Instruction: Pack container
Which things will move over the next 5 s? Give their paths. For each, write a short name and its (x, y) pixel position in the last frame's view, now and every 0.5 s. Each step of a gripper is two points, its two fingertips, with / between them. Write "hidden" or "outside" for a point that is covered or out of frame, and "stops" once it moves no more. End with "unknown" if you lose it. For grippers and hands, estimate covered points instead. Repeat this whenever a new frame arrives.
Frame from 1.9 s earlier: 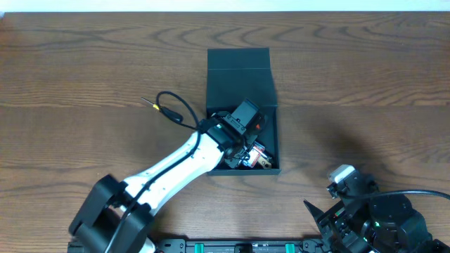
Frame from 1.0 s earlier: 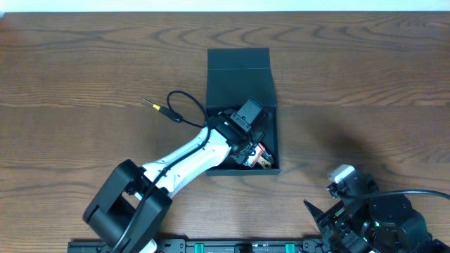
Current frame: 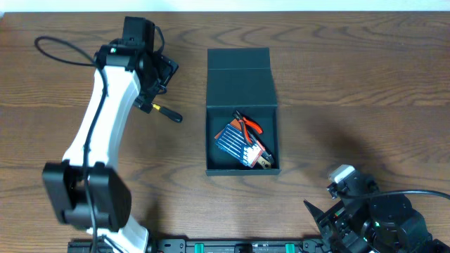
robot's left gripper: (150, 102)/(168, 74) (162, 118)/(181, 95) (164, 121)/(182, 100) (166, 125)/(182, 106) (171, 121)/(178, 112) (173, 118)/(176, 114) (172, 110)/(174, 107) (216, 100)/(219, 97) (251, 126)/(254, 124) (243, 151)/(245, 149) (242, 157)/(247, 152)

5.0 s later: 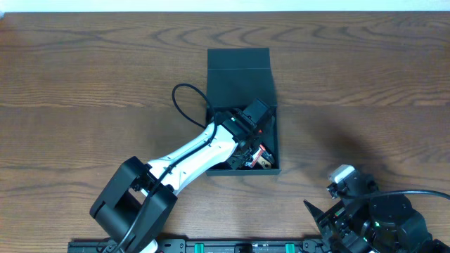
robot's left gripper: (242, 157)/(247, 152) (239, 157)/(251, 145) (216, 130)/(231, 118) (166, 118)/(206, 108) (162, 120)/(204, 114) (151, 116)/(193, 105) (150, 81)/(151, 79) (166, 90)/(166, 89) (185, 97)/(185, 97) (203, 95)/(203, 94) (210, 94)/(211, 93)
robot's right gripper: (306, 202)/(340, 176) (306, 202)/(340, 176) (306, 202)/(340, 176) (306, 202)/(340, 176) (300, 197)/(334, 171) (283, 149)/(321, 131) (309, 74)/(320, 73) (297, 96)/(297, 96) (284, 103)/(284, 103) (280, 95)/(280, 95) (273, 99)/(273, 99)

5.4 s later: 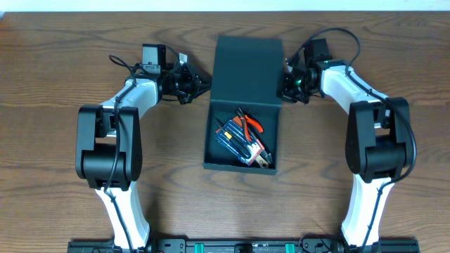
red-handled pliers: (248, 124) (244, 128) (241, 133) hidden hidden hidden hidden hidden hidden hidden hidden
black and yellow screwdriver: (236, 141) (232, 145) (228, 148) hidden hidden hidden hidden hidden hidden hidden hidden
dark box with hinged lid: (244, 105) (239, 118) (233, 130) (230, 139) (228, 143) (226, 148) stops
robot's left gripper: (214, 84)/(214, 84) (215, 84)/(215, 84) (203, 100)/(203, 100) (196, 115)/(197, 115) (189, 118)/(189, 118) (169, 120)/(198, 111) (140, 147)/(177, 143) (128, 176)/(168, 174) (127, 177)/(168, 175) (117, 150)/(160, 151) (129, 158)/(168, 167)
robot's right gripper: (273, 96)/(273, 96) (279, 74)/(279, 74) (268, 86)/(268, 86) (270, 118)/(270, 118) (287, 130)/(287, 130) (275, 128)/(312, 117) (306, 162)/(345, 140) (316, 188)/(355, 166) (317, 191)/(355, 169) stops

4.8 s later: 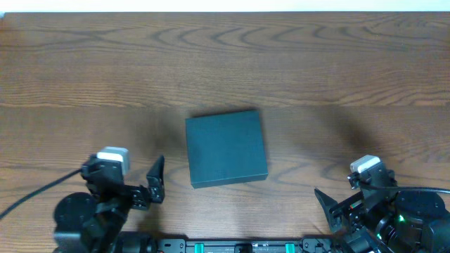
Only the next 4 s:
robot's left gripper: (119, 152)/(162, 158) (138, 166)/(173, 175) (140, 170)/(174, 178) (135, 170)/(170, 177) stops
robot's right gripper: (317, 191)/(355, 170) (317, 191)/(355, 170) (317, 191)/(355, 170) (317, 191)/(355, 170) (323, 169)/(366, 152) (321, 160)/(359, 157) (320, 163)/(356, 163) stops

